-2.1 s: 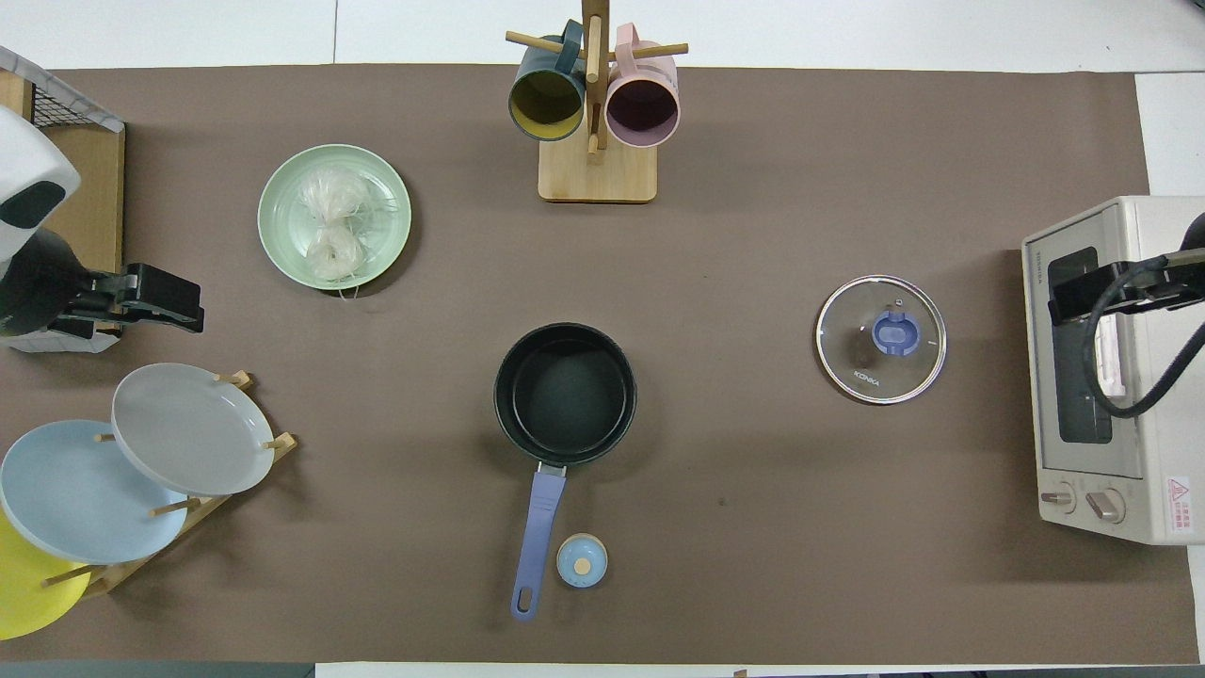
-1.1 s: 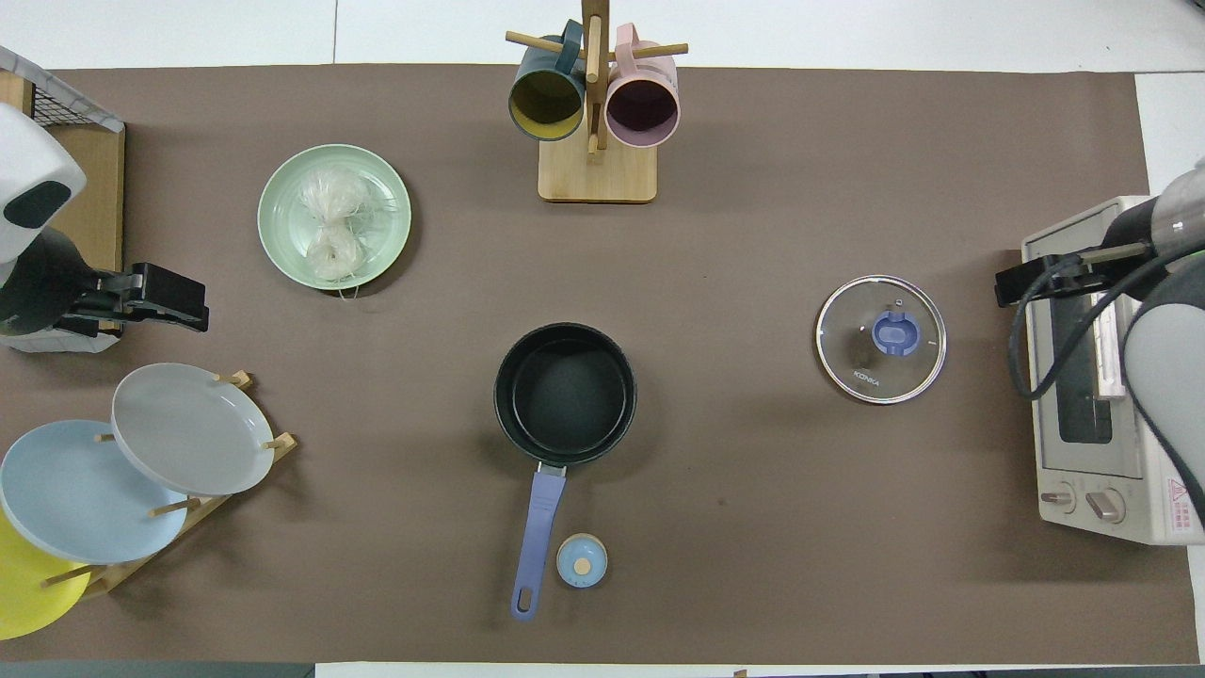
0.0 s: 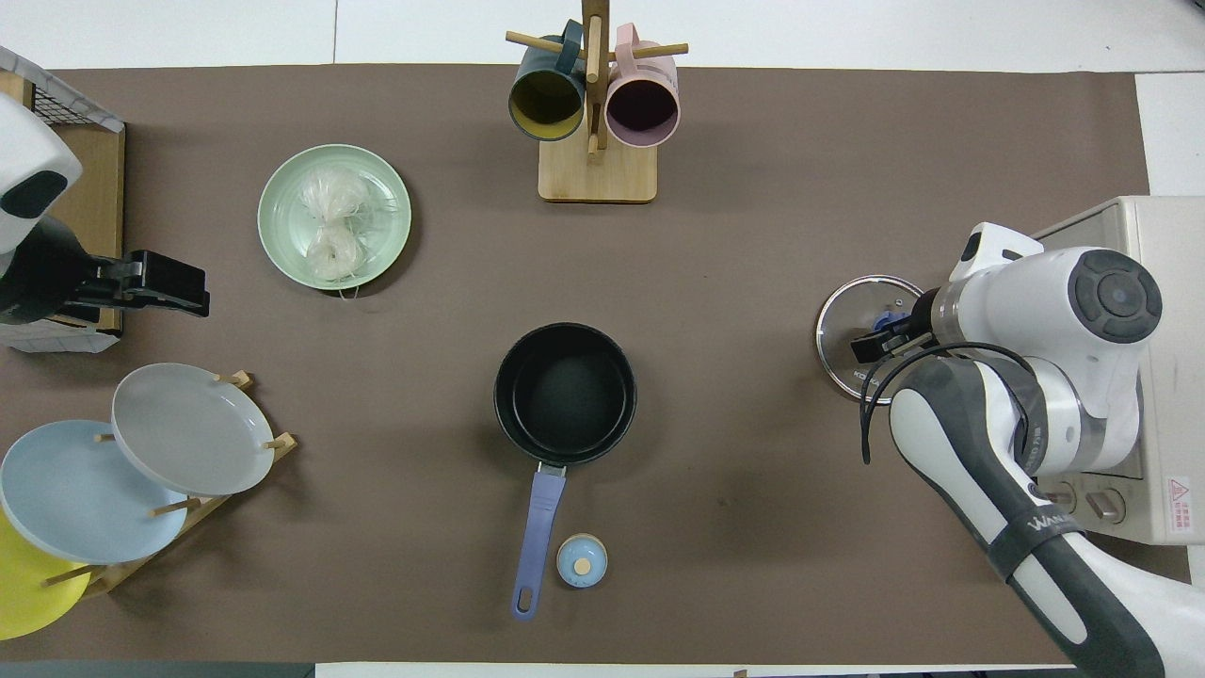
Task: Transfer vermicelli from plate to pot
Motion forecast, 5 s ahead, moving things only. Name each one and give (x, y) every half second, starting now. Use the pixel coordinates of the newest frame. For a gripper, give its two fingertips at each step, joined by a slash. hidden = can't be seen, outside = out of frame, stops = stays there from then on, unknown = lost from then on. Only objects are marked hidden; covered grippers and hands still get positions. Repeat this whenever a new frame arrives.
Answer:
white vermicelli bundle: (333, 222) (333, 222) (333, 222) (333, 222) (333, 221) (320, 201) (427, 281) (515, 352) (538, 377) (557, 397) (557, 397)
glass lid with blue knob: (879, 339) (879, 339) (879, 339) (874, 341) (886, 330) (903, 333) (918, 356) (914, 364) (903, 366) (882, 369) (745, 378)
robot's left gripper: (193, 297)/(86, 303) (270, 245)/(184, 251) (335, 225)/(266, 226) (346, 226)/(280, 223) (331, 224)/(308, 223) (320, 198)/(302, 199) (417, 273)/(395, 274) (562, 399)/(543, 399) (555, 399)/(537, 399) (534, 362)/(470, 365) (286, 276)/(194, 281)
robot's right gripper: (920, 315)/(860, 344) (916, 316)/(859, 349) (907, 321)/(863, 347) (904, 323)/(865, 346) (918, 305)/(877, 329) (936, 304)/(891, 327) (963, 333)/(910, 358) (960, 337)/(908, 361) (957, 335)/(905, 359) (923, 345)/(868, 364) (742, 365)/(682, 373)

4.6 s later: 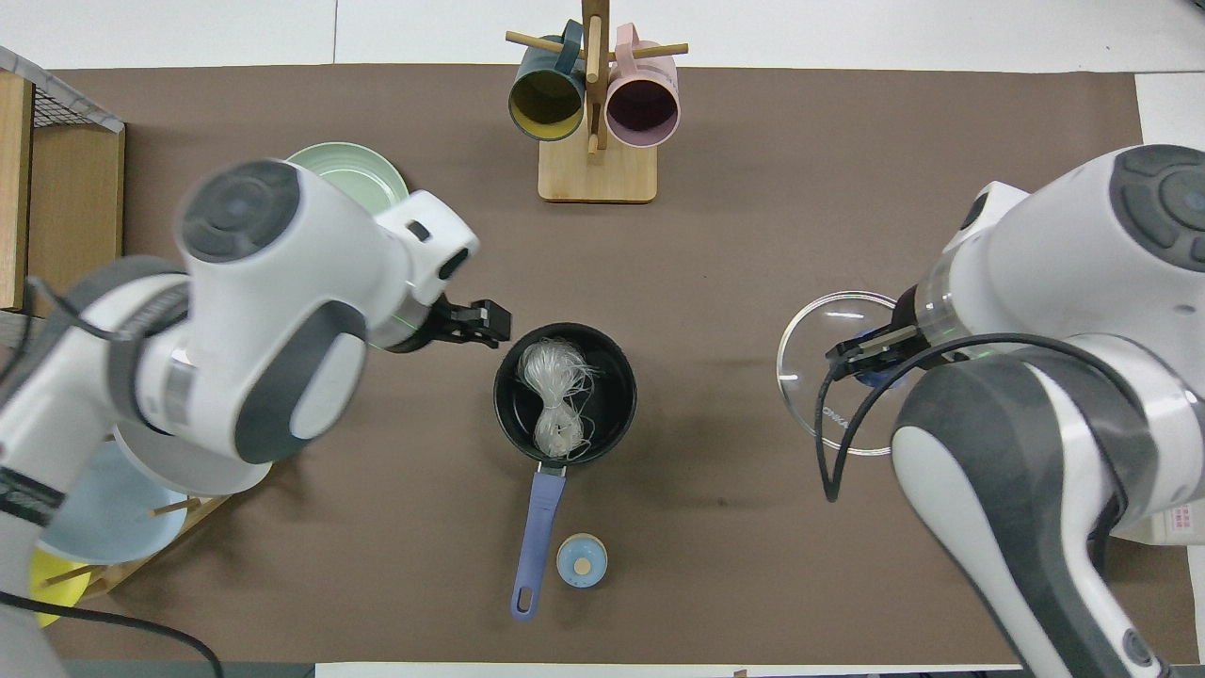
glass lid with blue knob: (860, 373) (705, 379) (582, 385) (566, 390) stops
robot's left gripper: (486, 334)/(407, 337) (255, 277)/(160, 282) (207, 286)/(97, 289) (209, 292)/(99, 295) (184, 293)/(71, 300) (178, 302)/(66, 310) stops
robot's right gripper: (898, 350)/(842, 367) (686, 360)/(626, 365) (589, 362)/(535, 365) (580, 373)/(527, 376) (582, 379)/(530, 383) (588, 388)/(536, 389) (586, 391)/(534, 390) (589, 390)/(535, 390) (633, 344)/(553, 344) (832, 288)/(740, 288) (1106, 307)/(996, 308)

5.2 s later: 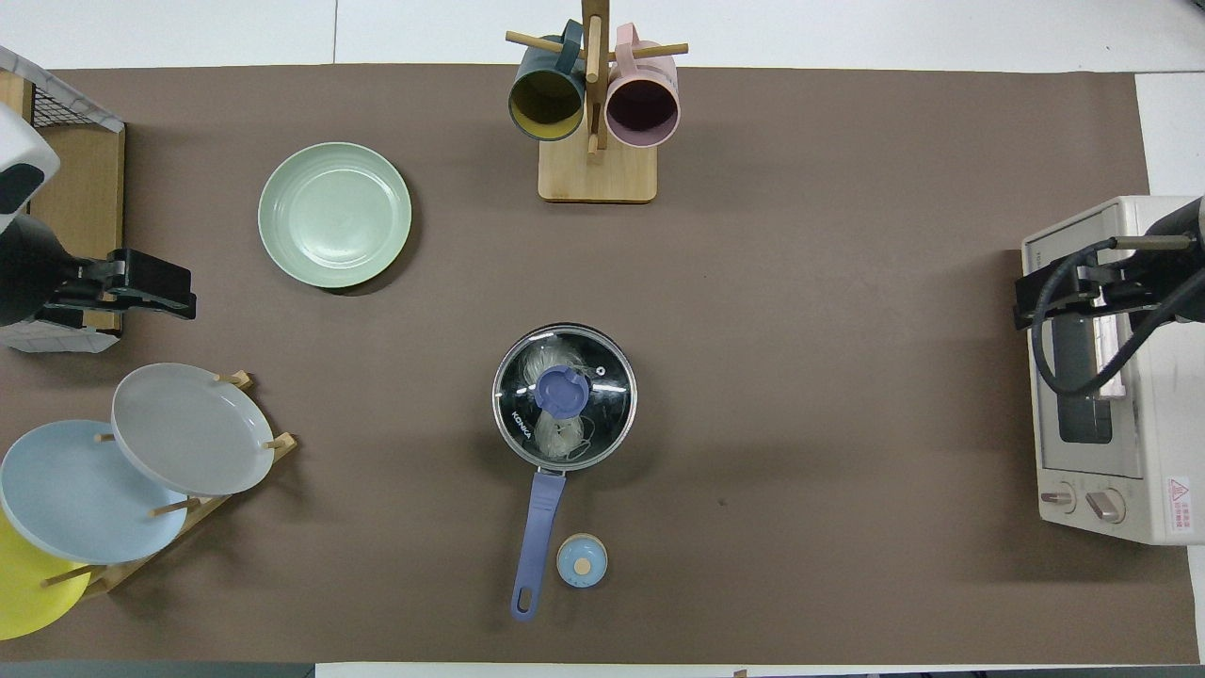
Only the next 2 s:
robot's right gripper: (1132, 319)/(1023, 317) (1143, 312)/(1034, 308) (1162, 312)/(1054, 309) stops

